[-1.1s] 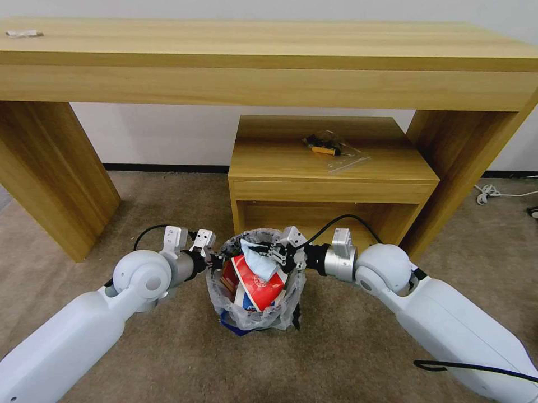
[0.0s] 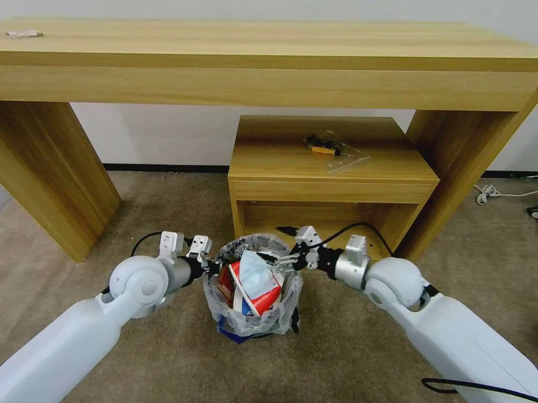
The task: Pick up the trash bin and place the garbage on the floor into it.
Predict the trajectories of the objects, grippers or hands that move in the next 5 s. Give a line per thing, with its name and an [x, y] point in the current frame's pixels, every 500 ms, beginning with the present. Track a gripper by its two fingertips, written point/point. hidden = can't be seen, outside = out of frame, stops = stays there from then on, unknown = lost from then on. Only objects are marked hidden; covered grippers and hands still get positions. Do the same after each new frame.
trash bin with plastic liner: [254, 287] [229, 294] [203, 302] [187, 305] [177, 306] stops
light blue face mask: [256, 274] [233, 281] [209, 288] [192, 290] [181, 290] [180, 290] [185, 288] [192, 289] [188, 292] [184, 294] [180, 297]
robot's left gripper: [227, 262]/[227, 262] [217, 269]/[217, 269] [179, 279]/[179, 279] [143, 290]/[143, 290] [142, 294]/[142, 294] [144, 297]/[148, 296] [134, 295]/[159, 291] [124, 288]/[158, 282] [124, 280]/[156, 278] [114, 266]/[151, 269] [112, 277]/[155, 275]
robot's right gripper: [277, 230]/[258, 255] [313, 223]/[287, 244] [386, 241]/[355, 255] [401, 249]/[369, 260] [400, 248]/[369, 259] [396, 247]/[364, 258] [395, 247]/[363, 257] [395, 245]/[363, 254] [400, 240]/[367, 250] [408, 248]/[370, 257] [431, 267]/[382, 271]

